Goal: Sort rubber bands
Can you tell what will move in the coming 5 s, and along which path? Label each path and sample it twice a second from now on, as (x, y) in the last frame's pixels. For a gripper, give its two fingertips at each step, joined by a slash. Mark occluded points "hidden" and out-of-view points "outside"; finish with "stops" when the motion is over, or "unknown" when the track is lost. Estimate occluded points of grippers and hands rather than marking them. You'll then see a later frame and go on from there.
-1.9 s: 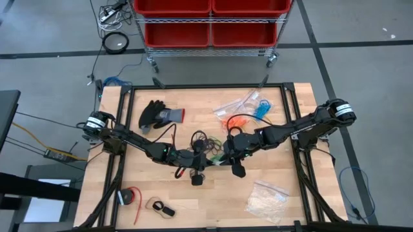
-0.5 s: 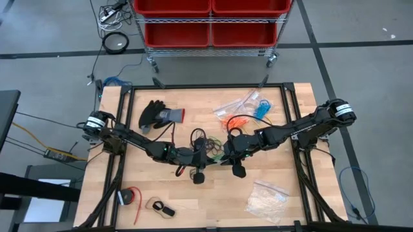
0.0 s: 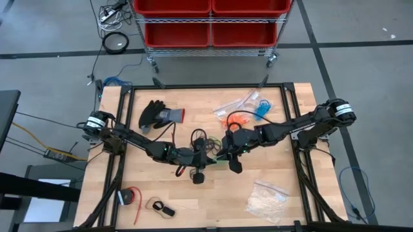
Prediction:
robot's right gripper: (217, 160)/(217, 157) (219, 156)/(219, 153) (219, 161)/(218, 158) (219, 160)/(218, 157) (219, 159)/(218, 156) (219, 160)/(219, 157) (222, 160)/(222, 157) (221, 163)/(221, 160) (224, 163)/(224, 160) (225, 164)/(224, 161) (226, 160)/(226, 160)

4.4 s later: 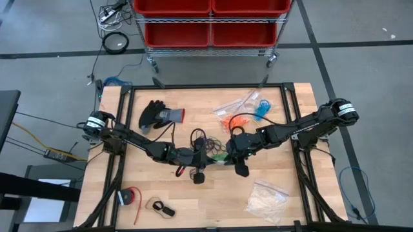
robot's left gripper: (217, 162)/(217, 162) (217, 162)/(217, 162) (216, 162)/(216, 162) (207, 145)/(207, 147) (210, 155)/(209, 157) (216, 149)/(215, 154) (216, 146)/(214, 153) (217, 147)/(215, 153) (217, 149)/(216, 152) stops
robot's right gripper: (225, 165)/(225, 162) (226, 162)/(226, 161) (225, 159)/(225, 159) (222, 153)/(222, 153) (218, 149)/(218, 149) stops

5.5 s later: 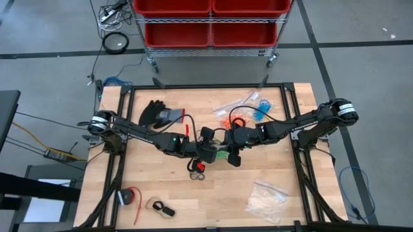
robot's right gripper: (220, 149)/(220, 146) (221, 147)/(222, 145) (221, 146)/(221, 146) (221, 146)/(221, 146) (221, 146)/(221, 146) (219, 146)/(219, 146) (219, 146)/(219, 146) (219, 146)/(219, 146) (219, 147)/(219, 147) (224, 137)/(224, 137) (218, 148)/(218, 146)

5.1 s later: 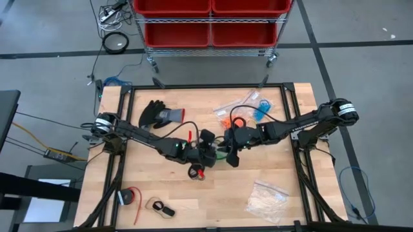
robot's left gripper: (215, 148)/(215, 148) (216, 148)/(216, 148) (217, 148)/(217, 148) (217, 148)/(217, 148) (217, 155)/(217, 155) (216, 152)/(216, 152) (217, 152)/(217, 152) (219, 153)/(219, 153) (216, 155)/(216, 156) (212, 159)/(212, 159) (214, 150)/(214, 153)
robot's right gripper: (218, 150)/(218, 147) (219, 151)/(220, 146) (221, 151)/(221, 147) (221, 146)/(221, 146) (228, 138)/(228, 138) (218, 152)/(219, 149) (218, 152)/(219, 148) (221, 147)/(221, 147) (221, 144)/(221, 144) (224, 136)/(224, 136) (225, 134)/(225, 134)

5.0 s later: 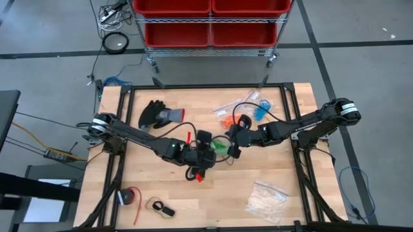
clear zip bag of green rubber bands: (219, 146) (230, 134) (237, 147) (237, 142) (234, 158) (229, 168) (227, 172) (227, 172) (227, 172) (228, 170) (228, 168)
robot's left gripper: (214, 150)/(214, 153) (206, 138)/(206, 142) (211, 137)/(210, 141) (209, 135)/(208, 138) (211, 135)/(211, 138) (213, 134)/(213, 136) (213, 130)/(213, 130) (202, 150)/(202, 150) (199, 166)/(199, 166) (197, 172)/(197, 172) (198, 173)/(198, 173)
robot's right gripper: (225, 134)/(225, 134) (234, 127)/(234, 127) (241, 136)/(241, 136) (240, 137)/(240, 137) (239, 137)/(239, 137) (238, 138)/(238, 138) (230, 156)/(230, 155) (223, 181)/(224, 174) (218, 188)/(219, 181) (222, 183)/(223, 177) (226, 172)/(226, 172)

